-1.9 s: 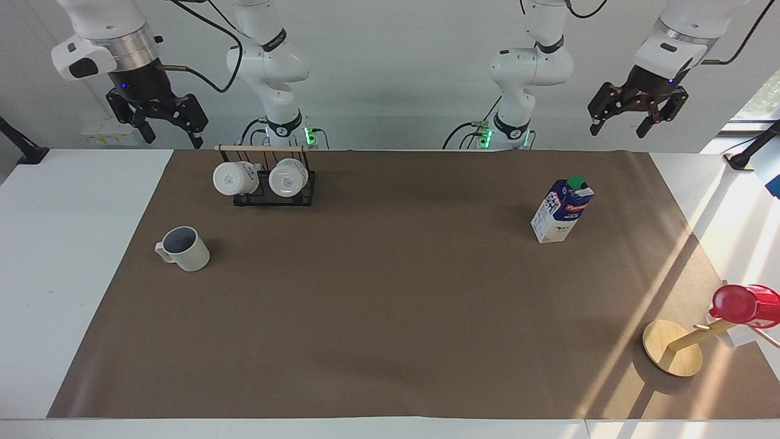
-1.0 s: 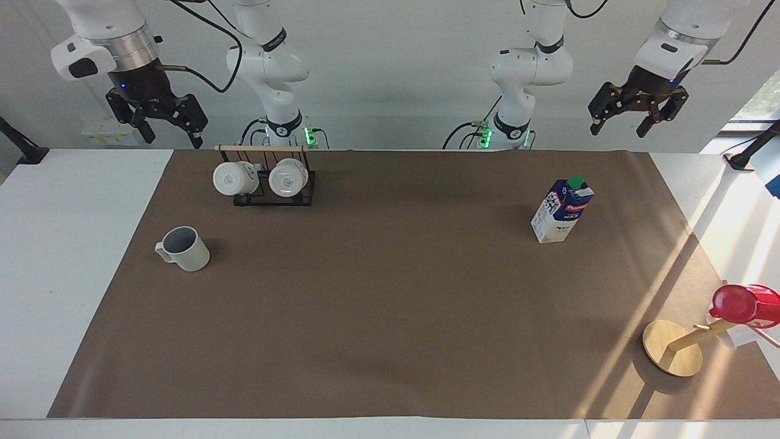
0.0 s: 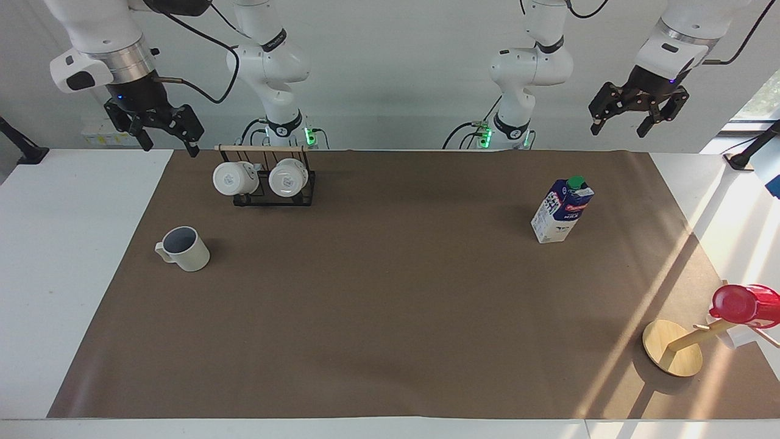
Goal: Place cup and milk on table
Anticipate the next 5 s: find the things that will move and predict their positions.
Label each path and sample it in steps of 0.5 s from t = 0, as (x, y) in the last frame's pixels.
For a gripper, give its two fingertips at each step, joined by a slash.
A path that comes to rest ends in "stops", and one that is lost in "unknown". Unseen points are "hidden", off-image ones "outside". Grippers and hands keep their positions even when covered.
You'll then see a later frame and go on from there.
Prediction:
white mug with dark interior: (184, 249) (184, 249) (184, 249) (184, 249) (184, 249) (184, 249) (184, 249) (184, 248) (181, 246) (184, 249) (242, 248)
robot's left gripper: (597, 132)/(640, 133) (597, 132)/(640, 133) (597, 132)/(640, 133) (597, 132)/(640, 133) (597, 132)/(640, 133) (597, 132)/(640, 133) (588, 148)/(630, 149) (569, 177)/(607, 177) (562, 178)/(600, 178) stops
robot's right gripper: (151, 148)/(194, 154) (147, 165)/(188, 170) (159, 193)/(196, 199) (160, 210)/(195, 214) (163, 221)/(198, 225) (171, 234)/(204, 238) (176, 241)/(209, 245) (190, 244)/(203, 246) (196, 245)/(197, 245) (209, 247)/(210, 248) (270, 246)/(271, 246)

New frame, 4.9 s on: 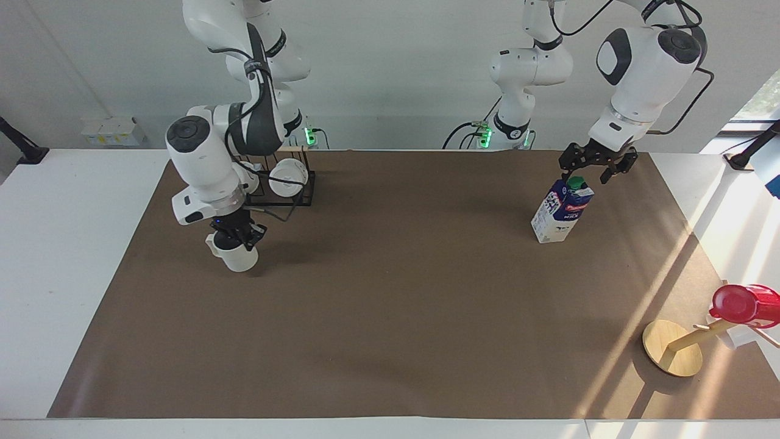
white mug with dark interior: (234, 249) (307, 242) (363, 237) (389, 233) (395, 229) stops
blue and white milk carton: (562, 210) (562, 210) (562, 210) (562, 210) (563, 212) (563, 212) (563, 212) (563, 213) (552, 206) (510, 196) (472, 201)
robot's left gripper: (564, 181)/(600, 183) (559, 189)/(594, 192) (553, 194)/(584, 197) (555, 195)/(581, 198) (561, 194)/(587, 196) (558, 194)/(586, 197) (560, 194)/(584, 198) (564, 195)/(581, 199) (568, 192)/(584, 194) (513, 179)/(528, 179) (467, 180)/(481, 180)
robot's right gripper: (263, 246)/(265, 247) (329, 239)/(330, 240) (384, 238)/(385, 238) (407, 233)/(408, 233) (411, 230)/(414, 231) (402, 225)/(425, 234) (371, 212)/(404, 224) (298, 193)/(336, 203) (207, 173)/(248, 182) (172, 148)/(214, 157) (173, 140)/(216, 147)

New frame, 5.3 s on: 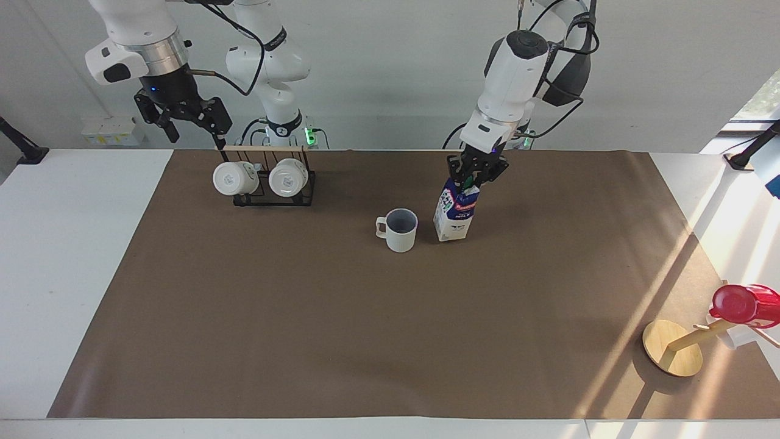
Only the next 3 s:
robot's left gripper: (458, 193)/(472, 193) (453, 199)/(467, 199) (452, 199)/(466, 199) (445, 197)/(475, 196) (450, 176)/(485, 174) (523, 150)/(562, 153) (577, 139)/(619, 143)

